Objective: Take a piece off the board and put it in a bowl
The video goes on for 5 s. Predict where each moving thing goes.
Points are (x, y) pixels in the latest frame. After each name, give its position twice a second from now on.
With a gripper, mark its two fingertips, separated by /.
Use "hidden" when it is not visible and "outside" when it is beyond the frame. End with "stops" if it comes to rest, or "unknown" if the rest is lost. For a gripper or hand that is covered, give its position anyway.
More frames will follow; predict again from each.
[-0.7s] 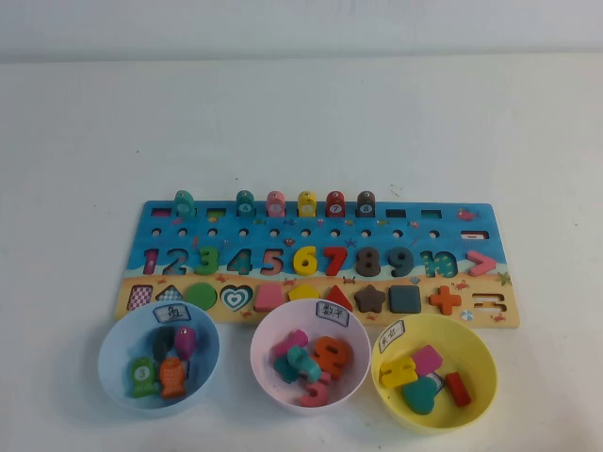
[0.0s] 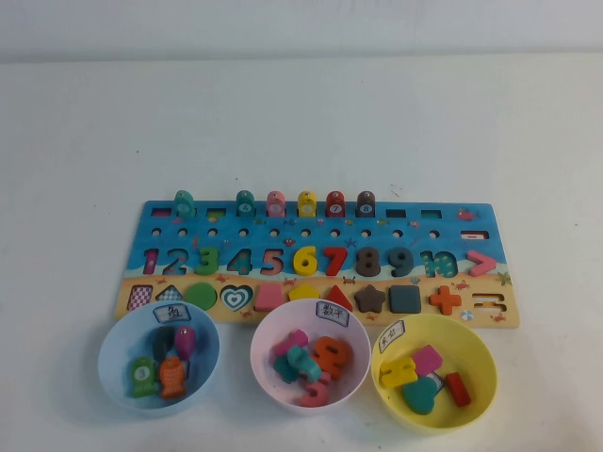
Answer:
robot's left gripper: outside outside outside outside (148, 224)/(148, 224) (235, 208)/(235, 208) (270, 259)/(298, 273) (294, 252)/(321, 266) (292, 253)/(319, 266) (293, 261)/(313, 270) (294, 262)/(313, 271)

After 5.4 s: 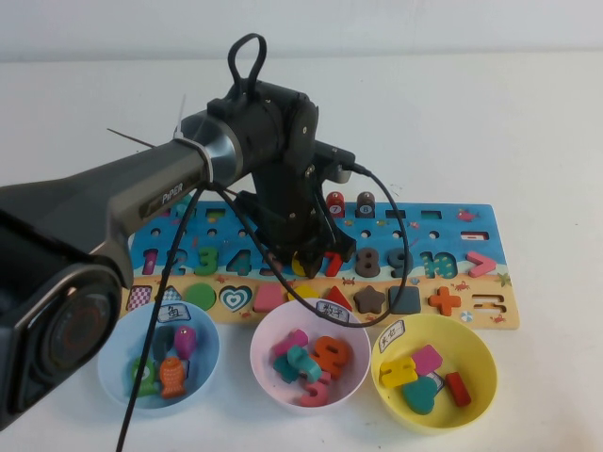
yellow number 6 piece: (302, 262) (299, 261) (302, 234) (331, 337) hidden (344, 373) stops
robot's left gripper: (293, 263)/(312, 272) (289, 259)/(308, 268) (294, 227)/(312, 241) (315, 338)/(333, 357) (325, 336)/(346, 357) (331, 293)/(342, 304) (258, 273)/(258, 273) (175, 264)/(176, 264) (45, 309)/(45, 309) outside outside

